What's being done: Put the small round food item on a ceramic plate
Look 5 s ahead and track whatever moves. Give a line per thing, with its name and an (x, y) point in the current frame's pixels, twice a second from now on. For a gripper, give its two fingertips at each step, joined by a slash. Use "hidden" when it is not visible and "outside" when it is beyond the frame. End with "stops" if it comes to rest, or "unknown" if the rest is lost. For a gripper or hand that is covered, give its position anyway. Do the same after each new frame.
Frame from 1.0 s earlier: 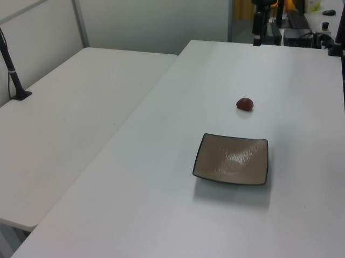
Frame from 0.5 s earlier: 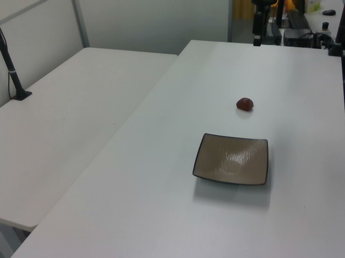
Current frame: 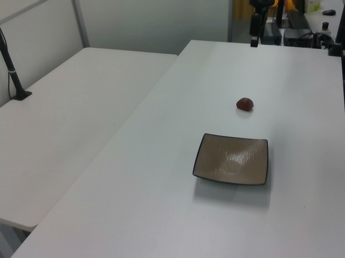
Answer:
small round reddish-brown food item: (245, 104) (245, 104) (245, 104) (245, 104) (245, 104) (245, 104) (245, 104) (245, 104) (244, 104) (245, 91) (249, 62)
gripper: (260, 37)/(254, 47) (257, 43)/(250, 53) (248, 53)/(240, 63) (248, 69)/(240, 79) (247, 83)/(239, 93) (248, 93)/(240, 103) (247, 97)/(239, 107) (246, 104)/(241, 111) (245, 107)/(243, 109) (245, 99)/(244, 101) (249, 64)/(247, 66)

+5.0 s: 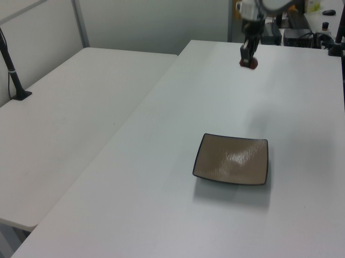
small round reddish-brown food item: (249, 62) (255, 53) (253, 72) (246, 108) (237, 138) (230, 158) (228, 164) stops
gripper: (248, 67)/(247, 68) (254, 56)/(253, 57) (253, 76)/(252, 78) (246, 114)/(246, 116) (235, 144)/(234, 146) (229, 163)/(228, 165) (229, 164)/(226, 173) (229, 155)/(223, 171) (237, 106)/(229, 119) (262, 55)/(252, 65) (263, 46)/(259, 55)

